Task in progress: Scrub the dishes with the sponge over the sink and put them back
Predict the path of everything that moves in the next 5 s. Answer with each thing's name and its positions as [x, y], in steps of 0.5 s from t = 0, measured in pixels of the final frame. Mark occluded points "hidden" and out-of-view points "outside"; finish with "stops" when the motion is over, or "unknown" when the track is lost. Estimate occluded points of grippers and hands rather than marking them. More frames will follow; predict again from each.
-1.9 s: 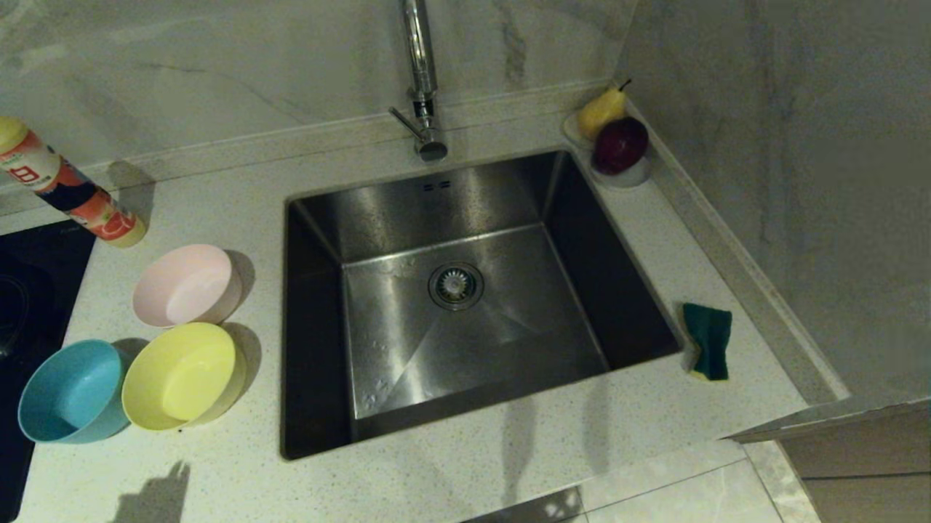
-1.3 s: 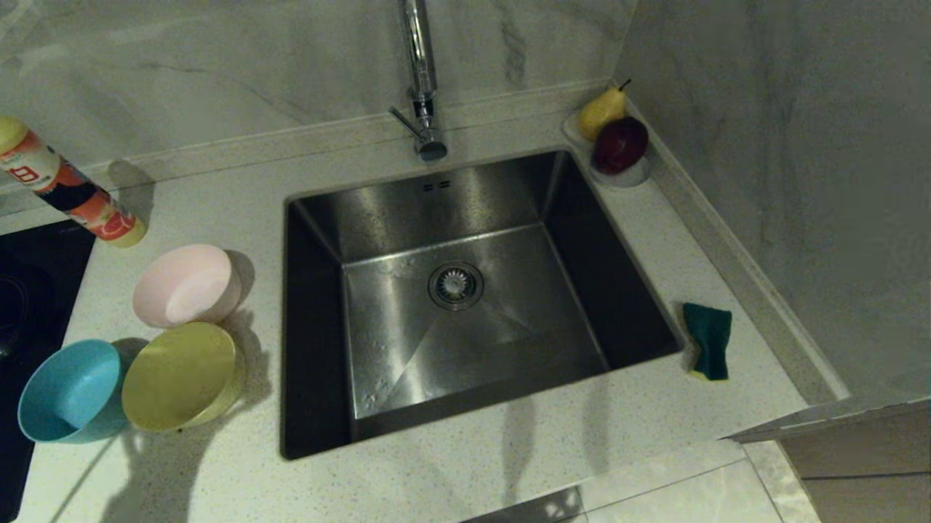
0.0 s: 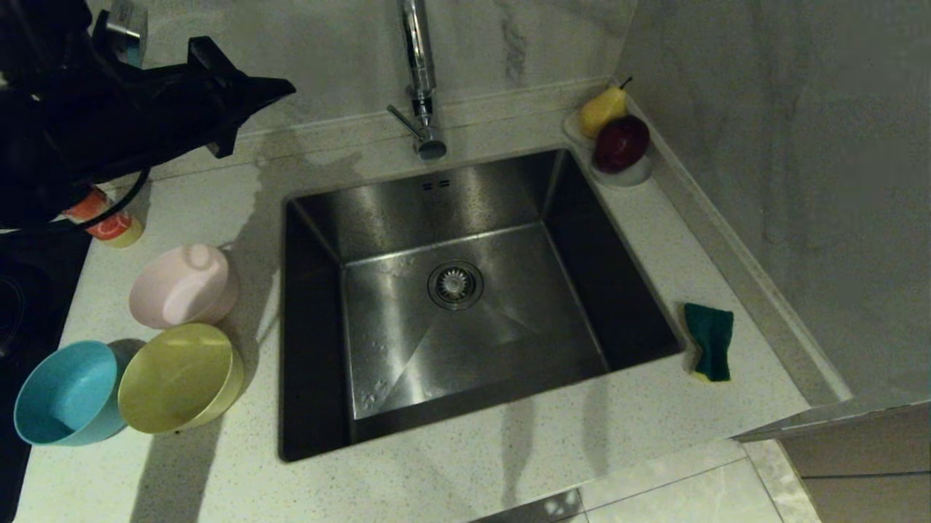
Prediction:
robot's left gripper: [251, 73] [301, 89] [326, 85] [341, 86] [347, 90] [353, 88] [359, 90] [365, 102] [370, 111] [375, 117] [376, 126]

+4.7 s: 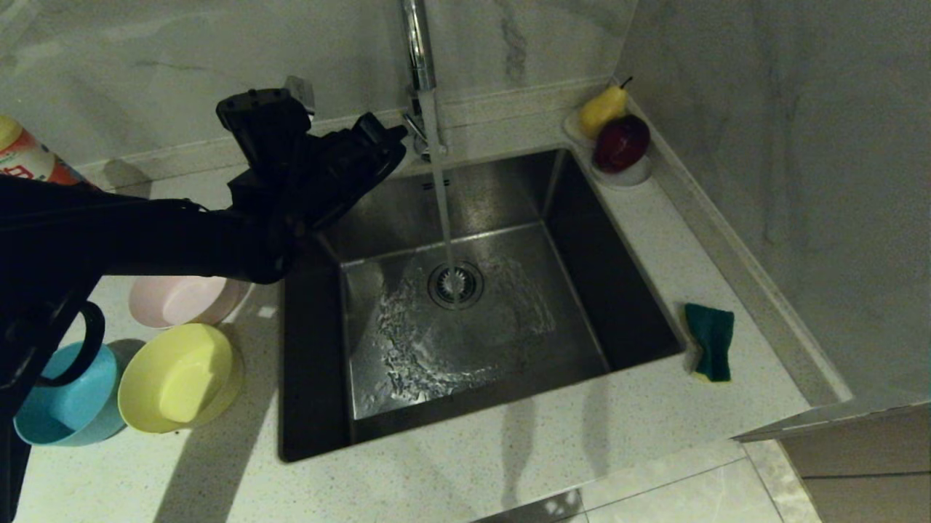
robot's left gripper: [377, 123] [368, 113] [308, 61] [126, 45] outside outside outside stops

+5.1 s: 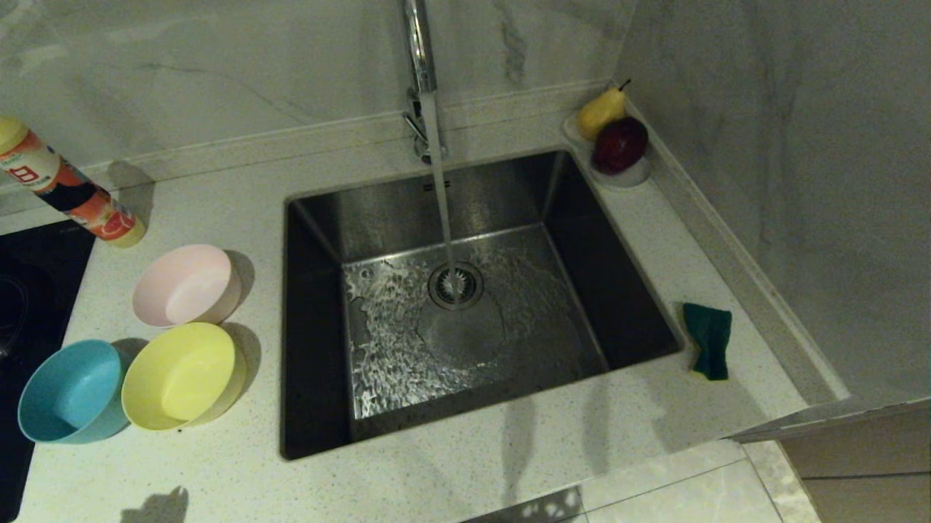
green and yellow sponge: [707, 341] [707, 341] [707, 341] [707, 341] [707, 341] [707, 341] [707, 341] [707, 341] [707, 341] [711, 345] [728, 335]
robot's right gripper: outside outside [844, 352] [779, 329] [748, 354] [731, 356] [718, 345] [714, 343] [710, 341] [710, 343] [742, 328]

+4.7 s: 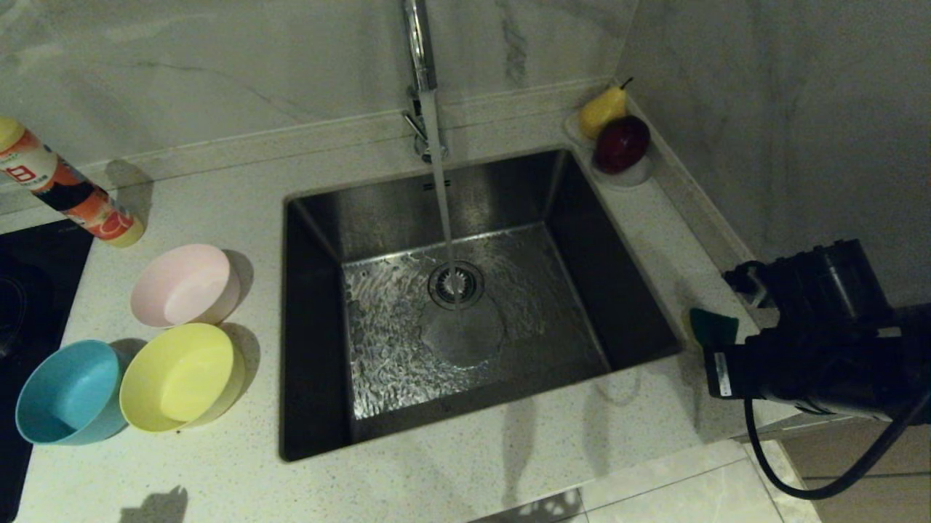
green and yellow sponge: [713, 347] [736, 328] [718, 342] [698, 358] [667, 377] [650, 380] [645, 372] [636, 369] [618, 371] [614, 374] [610, 379]
robot's right gripper: [717, 340] [746, 326] [749, 339] [737, 361] [696, 376] [681, 381] [678, 370] [664, 365] [646, 366] [642, 371] [637, 374]

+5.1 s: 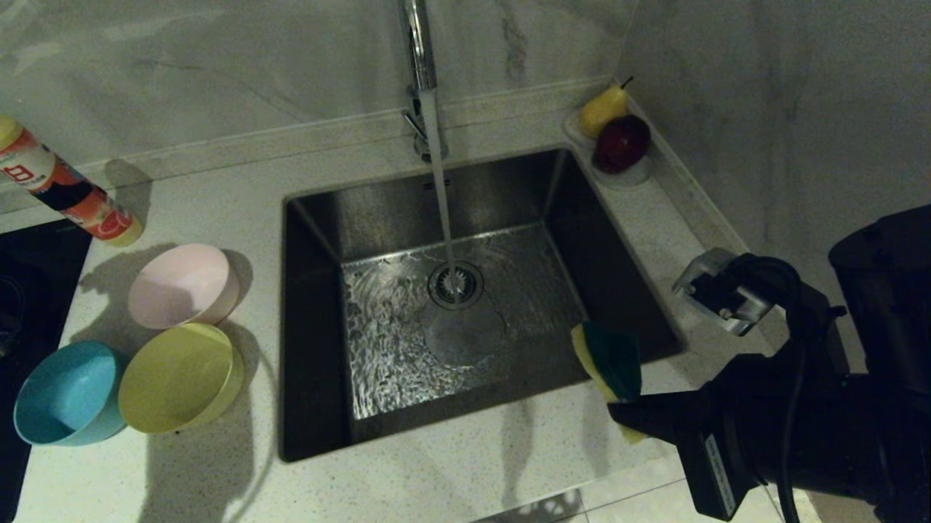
blue bowl: [76, 392] [76, 392] [76, 392] [76, 392] [76, 393] [67, 388] [40, 372] [13, 356] [22, 246] [97, 171] [286, 186]
robot's left gripper: outside outside outside outside [8, 422] [11, 426] outside outside outside [2, 177] [239, 189]

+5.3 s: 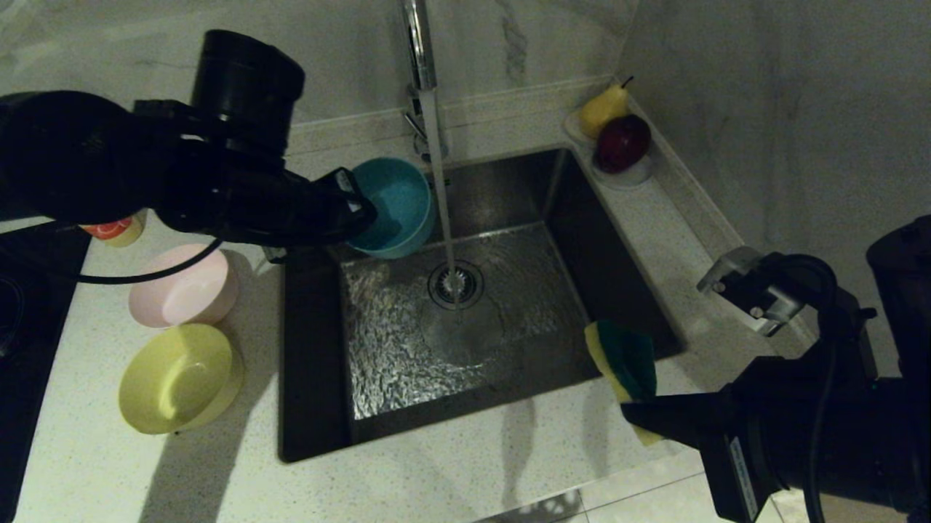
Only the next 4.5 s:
green and yellow sponge: [624, 379] [627, 376] [624, 374] [623, 373] [624, 372] [626, 372] [626, 375] [620, 382] [610, 385] [601, 388]
blue bowl: [386, 208] [432, 231] [435, 232] [435, 232] [423, 228] [395, 217] [363, 190] [322, 122] [256, 47] [208, 9]
robot's left gripper: [331, 209] [382, 231] [384, 234] [383, 233] [377, 230] [335, 201] [308, 192] [261, 120] [174, 32] outside
robot's right gripper: [651, 375] [656, 374] [651, 371] [651, 370] [652, 369] [654, 368] [654, 372] [650, 377] [633, 381] [620, 386]

